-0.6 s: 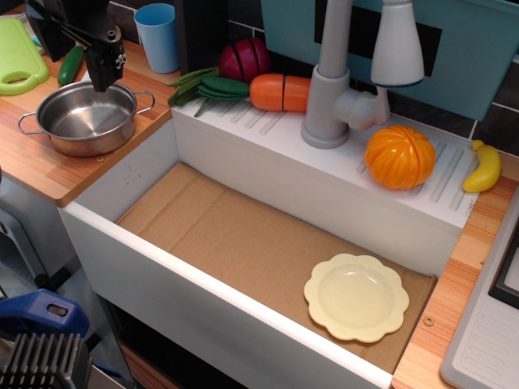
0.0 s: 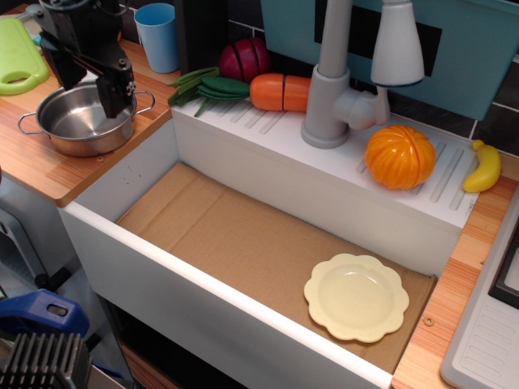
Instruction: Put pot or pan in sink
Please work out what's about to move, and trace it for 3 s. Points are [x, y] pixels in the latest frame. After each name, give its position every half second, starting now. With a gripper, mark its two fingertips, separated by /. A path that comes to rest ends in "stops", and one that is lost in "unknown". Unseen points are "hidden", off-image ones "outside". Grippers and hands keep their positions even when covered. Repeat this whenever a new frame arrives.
small steel pot: [87, 118] [87, 118] [92, 118] [105, 117] [119, 116] [141, 129] [168, 150]
black robot gripper: [67, 89]/[111, 117] [77, 118]/[120, 144] [94, 137]/[131, 160] [122, 142]/[146, 158] [149, 147]/[162, 156] [178, 160]/[186, 166] [208, 179]/[217, 185]

